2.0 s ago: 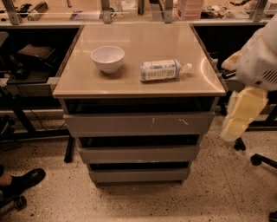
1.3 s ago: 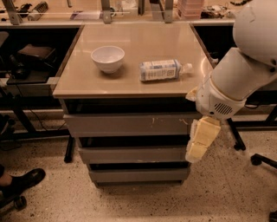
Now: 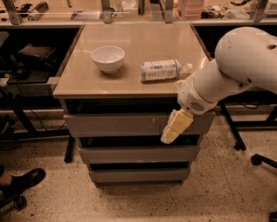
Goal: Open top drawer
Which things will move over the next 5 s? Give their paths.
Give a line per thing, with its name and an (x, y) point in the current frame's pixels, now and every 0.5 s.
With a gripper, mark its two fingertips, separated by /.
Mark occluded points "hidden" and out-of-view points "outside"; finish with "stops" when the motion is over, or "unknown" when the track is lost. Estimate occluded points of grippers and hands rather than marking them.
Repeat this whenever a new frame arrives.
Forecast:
robot gripper with yellow fingers: (176, 83)/(166, 141) (164, 98)/(154, 152) (156, 108)/(145, 159) (154, 110)/(141, 159) (156, 109)/(143, 154) (158, 108)/(143, 151) (151, 110)/(136, 150) (149, 109)/(134, 149) (147, 112)/(134, 142) (144, 116)/(136, 134) (142, 119)/(138, 127)

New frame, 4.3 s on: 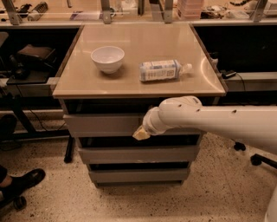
grey top drawer: (139, 117) (139, 117) (139, 119) (139, 120) (139, 121) (139, 122) (139, 124) (139, 125) (140, 127) (140, 128) (139, 130)
robot gripper with yellow fingers: (145, 115)/(135, 136) (143, 118)/(138, 130) (142, 120)/(138, 127) (142, 120)/(138, 127) (142, 120)/(137, 128) (142, 121)/(137, 130) (142, 121)/(137, 132) (142, 123)/(138, 134) (142, 127)/(138, 138) (142, 129)/(138, 140) (142, 132)/(138, 144)

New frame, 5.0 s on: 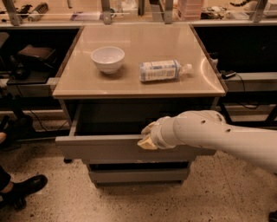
grey top drawer: (139, 130) (140, 131) (140, 132) (140, 133) (140, 134) (140, 136) (141, 140) (141, 140) (141, 141) stops
robot gripper with yellow fingers: (142, 132)/(138, 144) (143, 135)/(139, 146) (143, 137)/(139, 149) (143, 138)/(140, 149) (144, 140)/(140, 152) (145, 144)/(141, 156) (147, 150)/(143, 163) (147, 151)/(143, 164) (147, 152)/(143, 165) (147, 154)/(143, 167) (148, 155)/(144, 168)

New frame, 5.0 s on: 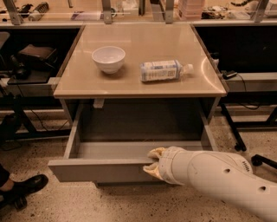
grey top drawer: (141, 142) (141, 142) (141, 143) (141, 144) (141, 144) (141, 145) (141, 145) (141, 145) (141, 146) stops
robot gripper with yellow fingers: (148, 155)/(144, 168) (148, 155)/(144, 168) (148, 157)/(144, 170) (148, 158)/(145, 171) (148, 158)/(145, 171) (149, 159)/(145, 173) (149, 160)/(145, 174) (149, 160)/(145, 174) (149, 162)/(145, 176) (149, 163)/(145, 177) (149, 164)/(144, 179)

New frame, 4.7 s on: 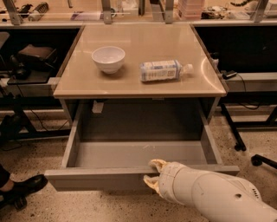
grey top drawer: (141, 147) (141, 148) (141, 149) (141, 150) (141, 150) (142, 151) (142, 151) (142, 152) stops
robot gripper with yellow fingers: (149, 163)/(145, 178) (149, 165)/(144, 180) (149, 167)/(144, 182) (149, 168)/(144, 183) (149, 169)/(144, 184) (149, 170)/(144, 185) (150, 171)/(144, 186) (150, 172)/(144, 187) (150, 173)/(144, 189) (150, 174)/(144, 190) (151, 175)/(144, 191)

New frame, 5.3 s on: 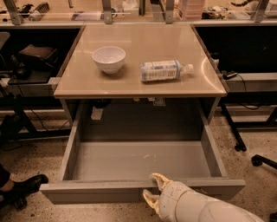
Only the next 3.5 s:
grey top drawer: (142, 154) (142, 155) (142, 157) (142, 158) (142, 160) stops
robot gripper with yellow fingers: (151, 176)/(144, 192) (151, 177)/(144, 194) (152, 179)/(144, 196) (153, 182)/(144, 199) (153, 185)/(144, 203) (153, 188)/(143, 205) (152, 188)/(143, 205) (153, 186)/(138, 217)

